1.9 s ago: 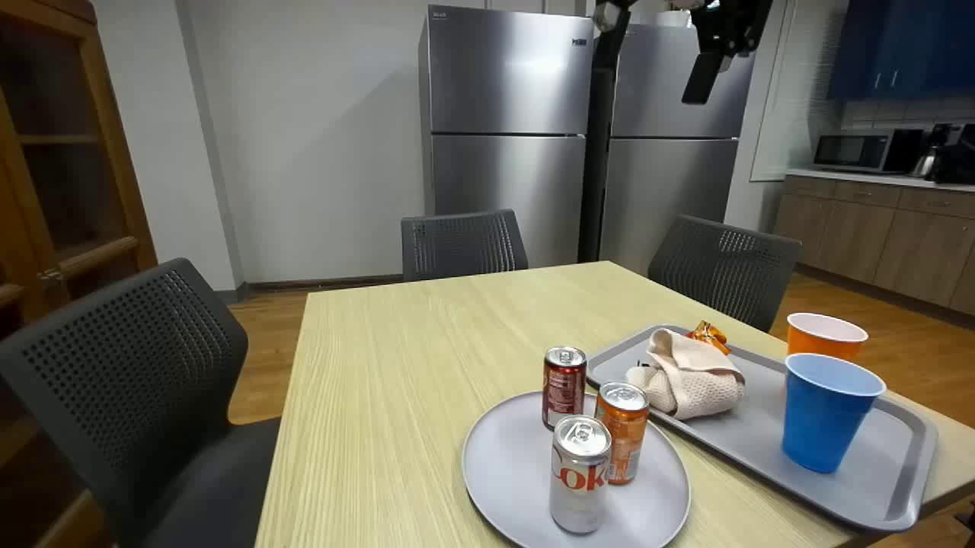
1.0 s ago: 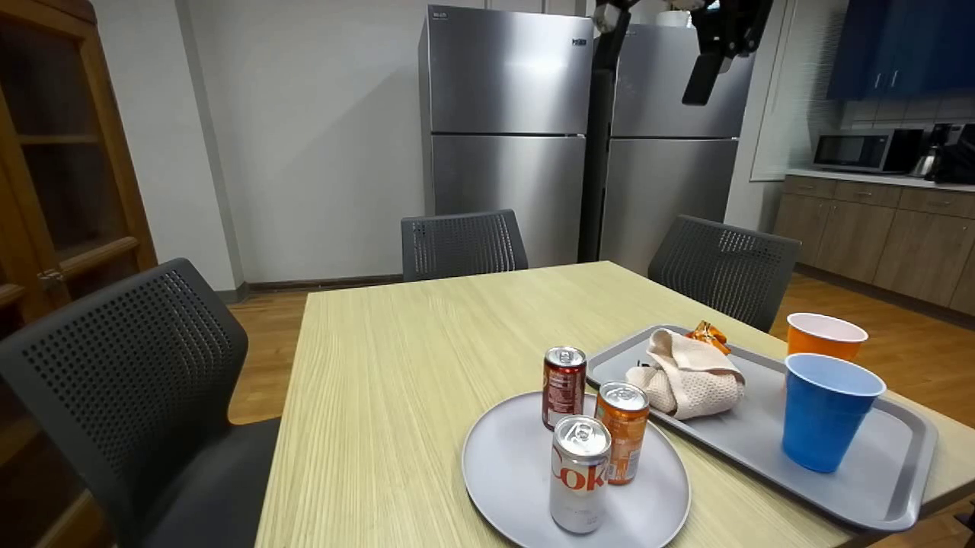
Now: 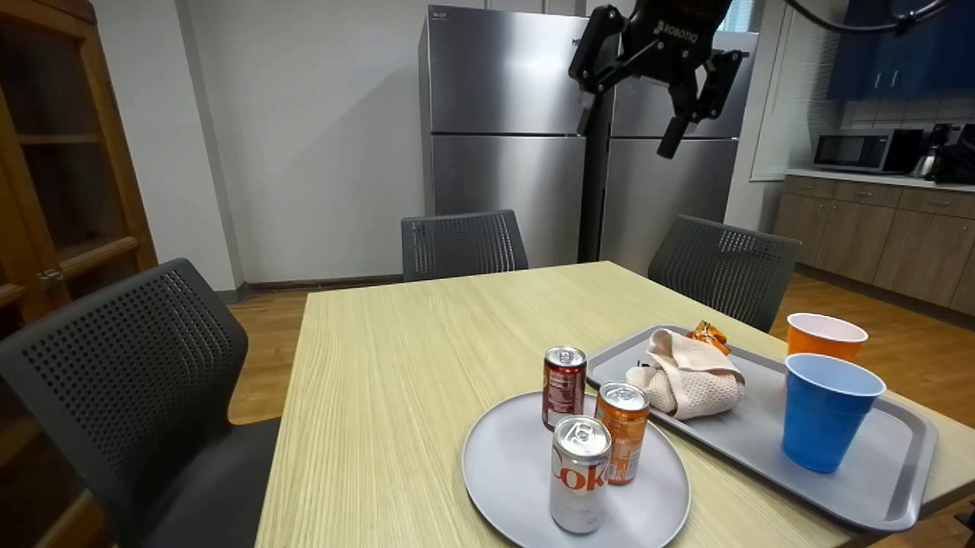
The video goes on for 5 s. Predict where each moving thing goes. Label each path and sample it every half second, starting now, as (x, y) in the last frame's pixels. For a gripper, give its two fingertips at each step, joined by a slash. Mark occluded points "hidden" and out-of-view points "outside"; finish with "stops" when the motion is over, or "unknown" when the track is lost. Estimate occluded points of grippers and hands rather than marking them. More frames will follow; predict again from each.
gripper: (659, 154)/(587, 137) (660, 193)/(591, 182) (671, 223)/(602, 216) (677, 252)/(609, 247) (690, 275)/(623, 272) (702, 297)/(637, 296) (700, 322)/(637, 321) (702, 343)/(640, 343) (702, 362)/(641, 363) (708, 377)/(651, 378) (690, 385)/(667, 385)

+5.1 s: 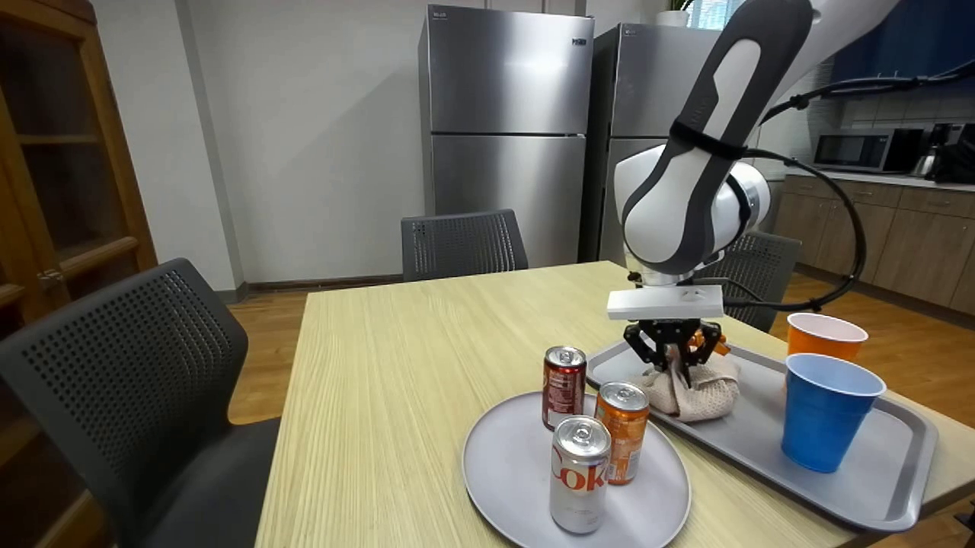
beige cloth towel: (687, 382) (671, 364) (643, 323) (610, 307) (566, 288) (529, 278) (512, 286) (508, 302) (506, 315) (506, 321) (506, 327)
gripper: (688, 385)/(670, 385) (676, 354)/(672, 354) (649, 300)/(644, 300) (608, 274)/(603, 273) (563, 246)/(559, 245) (528, 236)/(524, 235) (508, 238)/(504, 237) (511, 267)/(508, 266) (517, 295)/(513, 294) (524, 311)/(512, 310) (537, 302)/(498, 296)

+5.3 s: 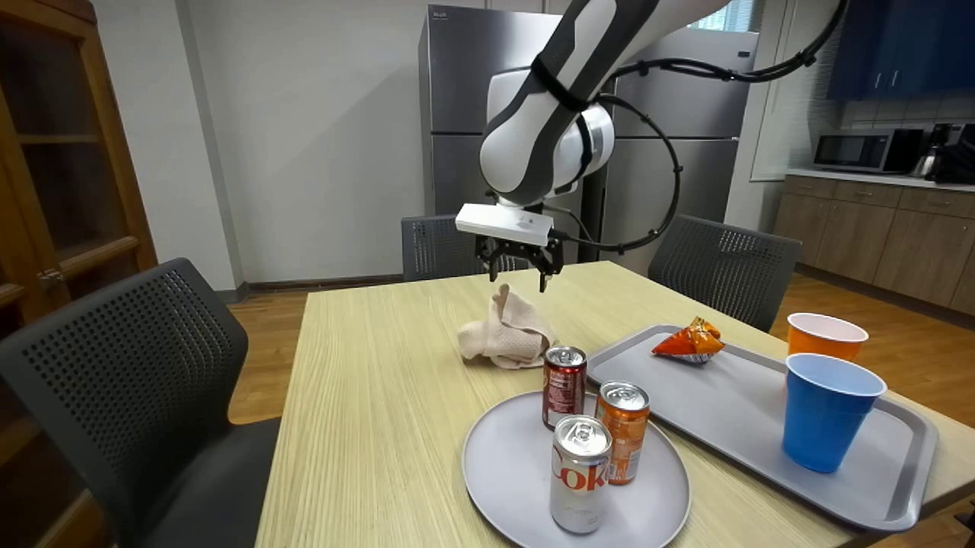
gripper: (541, 289)/(495, 281) (562, 263)/(515, 254) (604, 258)/(552, 249) (653, 259)/(596, 252) (711, 265)/(649, 262) (745, 283)/(680, 280) (760, 295)/(694, 292) (752, 304)/(691, 301) (752, 306)/(691, 304) (746, 305)/(685, 303) (726, 309)/(669, 306)

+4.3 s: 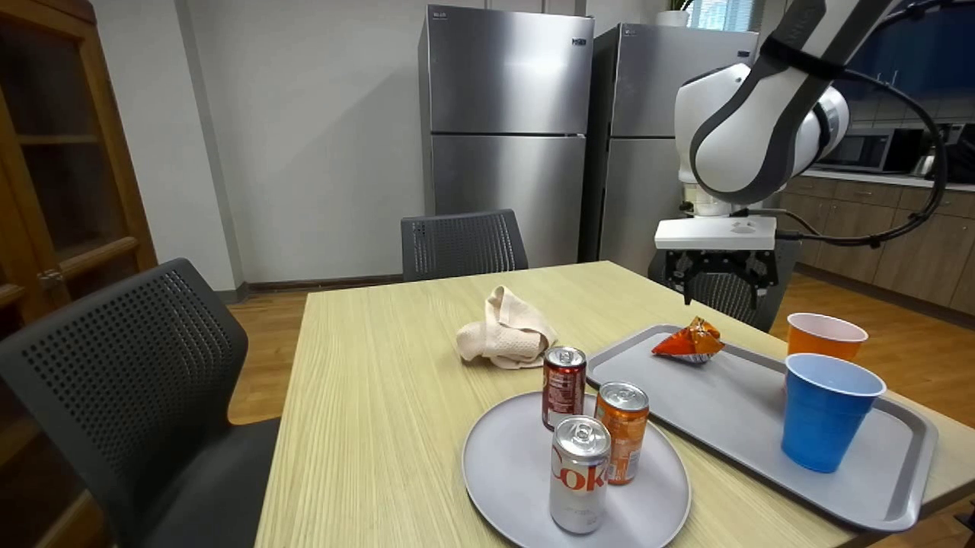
orange snack bag: (690, 341) (690, 341) (690, 341) (690, 341) (690, 341) (690, 341) (684, 341) (684, 340) (659, 327) (632, 313) (605, 300)
gripper: (752, 306)/(691, 304) (732, 307)/(673, 304) (729, 312)/(672, 309) (727, 320)/(672, 315) (719, 324)/(666, 318) (711, 328)/(669, 322) (695, 328)/(684, 326) (689, 326)/(689, 325) (673, 311)/(672, 311) (645, 289)/(644, 289) (610, 288)/(610, 288)

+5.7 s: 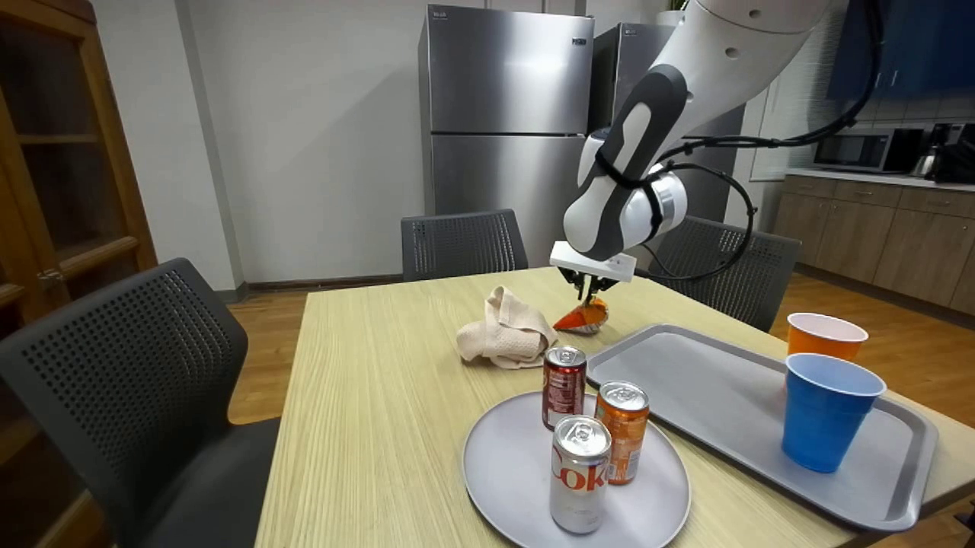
gripper: (588, 300)/(581, 298) (607, 286)/(576, 280) (628, 274)/(585, 268) (656, 269)/(609, 265) (689, 264)/(638, 263) (721, 261)/(666, 263) (752, 261)/(691, 264) (785, 278)/(718, 280) (826, 295)/(754, 296) (845, 300)/(770, 299) (842, 318)/(768, 312)

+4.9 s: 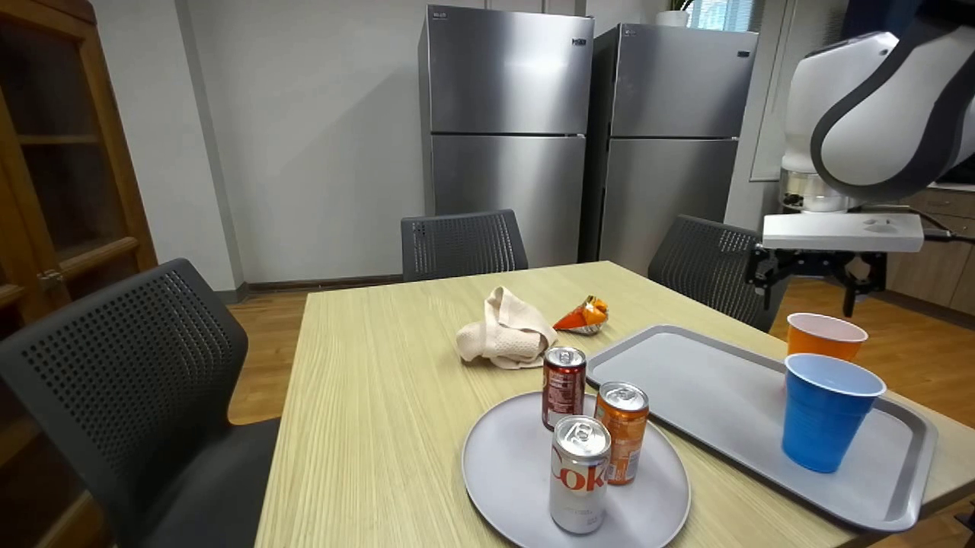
orange plastic cup: (820, 359) (820, 359) (820, 359) (813, 355) (791, 345) (757, 313) (720, 284) (681, 275) (650, 279) (635, 290) (627, 292)
gripper: (844, 312)/(770, 308) (835, 327)/(763, 319) (815, 333)/(758, 324) (788, 327)/(771, 324) (772, 315)/(769, 315) (743, 288)/(740, 287) (708, 256)/(705, 255) (664, 248)/(661, 247) (637, 259)/(635, 258) (622, 269)/(620, 269) (624, 264)/(603, 263)

